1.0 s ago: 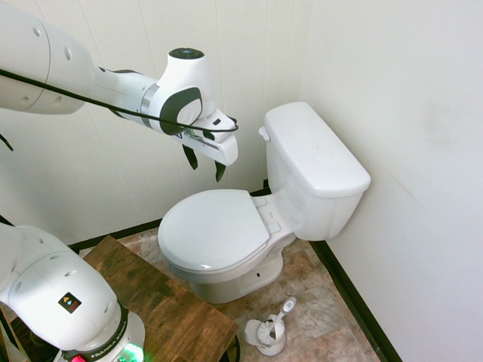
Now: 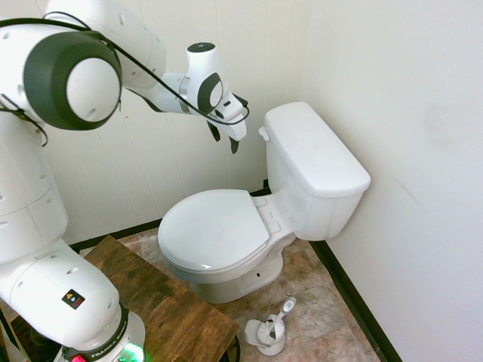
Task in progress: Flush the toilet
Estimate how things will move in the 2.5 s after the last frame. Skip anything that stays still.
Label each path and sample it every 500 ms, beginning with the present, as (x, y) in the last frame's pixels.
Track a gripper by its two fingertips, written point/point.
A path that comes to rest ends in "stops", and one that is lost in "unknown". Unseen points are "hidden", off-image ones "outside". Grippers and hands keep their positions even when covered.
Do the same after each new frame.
robot gripper: (218, 141)/(234, 153) (239, 124)/(252, 136) (247, 122)/(256, 131) (255, 123)/(259, 128) (261, 127)/(263, 129) (262, 132)/(263, 134)

